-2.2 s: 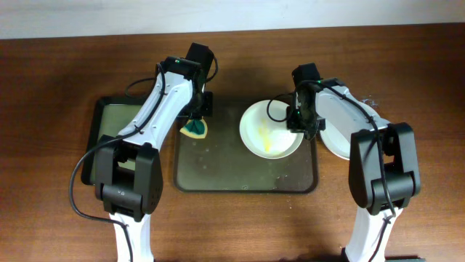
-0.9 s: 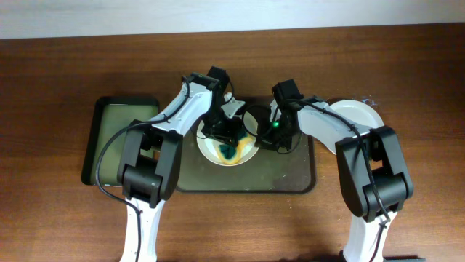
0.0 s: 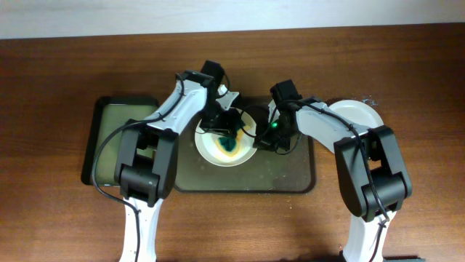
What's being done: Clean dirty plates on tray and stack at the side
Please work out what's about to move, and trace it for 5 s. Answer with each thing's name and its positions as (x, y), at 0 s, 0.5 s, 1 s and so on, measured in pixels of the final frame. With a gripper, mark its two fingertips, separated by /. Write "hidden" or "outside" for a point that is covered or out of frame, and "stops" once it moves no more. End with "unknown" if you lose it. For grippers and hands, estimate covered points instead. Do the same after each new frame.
white plate: (226, 138) (226, 136) (223, 142) (221, 144) (218, 145) (221, 152) (233, 132) (229, 130) (247, 139) (269, 130) (286, 112)
green and yellow sponge: (230, 142) (230, 141) (221, 147) (215, 143) (210, 138) (212, 160) (232, 145) (218, 130) (203, 116) (202, 112) (203, 112)
robot's left gripper: (235, 136)/(235, 136) (227, 126)/(227, 126) (218, 139)/(218, 139) (249, 131)/(249, 131) (204, 126)/(204, 126) (217, 156)/(217, 156) (241, 143)/(241, 143) (212, 112)/(212, 112) (196, 97)/(196, 97) (207, 101)/(207, 101) (206, 101)/(206, 101)
robot's right gripper: (255, 147)/(255, 147) (255, 145)/(255, 145) (253, 149)/(253, 149) (259, 141)/(259, 142) (249, 146)/(249, 146) (252, 150)/(252, 150) (260, 143)/(261, 143) (257, 143)/(257, 143) (269, 154)/(269, 154) (306, 125)/(306, 125) (314, 108)/(314, 108)

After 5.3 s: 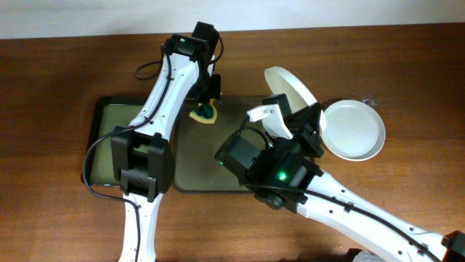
white plate: (295, 102) (296, 102) (294, 103) (292, 105) (285, 111) (291, 123) (316, 125) (341, 127) (351, 128) stops
green and yellow sponge: (204, 112) (204, 112) (165, 114) (126, 118) (128, 128) (129, 132) stops
robot's left gripper: (206, 101)/(206, 101) (206, 101)/(206, 101) (202, 104)/(202, 104) (124, 117)/(124, 117) (106, 107)/(143, 102) (137, 83)/(175, 83) (143, 81)/(180, 81) stops
robot's right gripper: (318, 106)/(318, 106) (318, 106)/(318, 106) (318, 106)/(318, 106) (316, 107)/(316, 107) (311, 109)/(311, 109) (314, 123)/(314, 123) (393, 133)/(394, 134) (376, 116)/(398, 128) (362, 103)/(402, 116) (346, 128)/(391, 123) (317, 157)/(356, 146)

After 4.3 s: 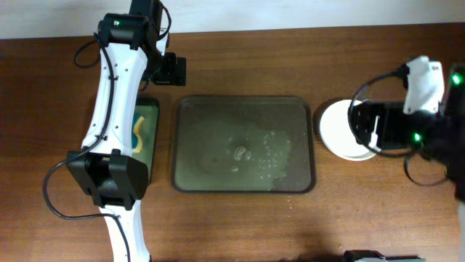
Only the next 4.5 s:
robot's left gripper: (143, 81)/(180, 81) (143, 81)/(180, 81) (143, 81)/(180, 81) (143, 81)/(180, 81) (117, 87)/(162, 86) (71, 115)/(128, 112) (117, 155)/(159, 157) (114, 167)/(154, 168) stops
robot's right gripper: (349, 110)/(395, 107) (320, 151)/(360, 139) (310, 164)/(347, 154) stops

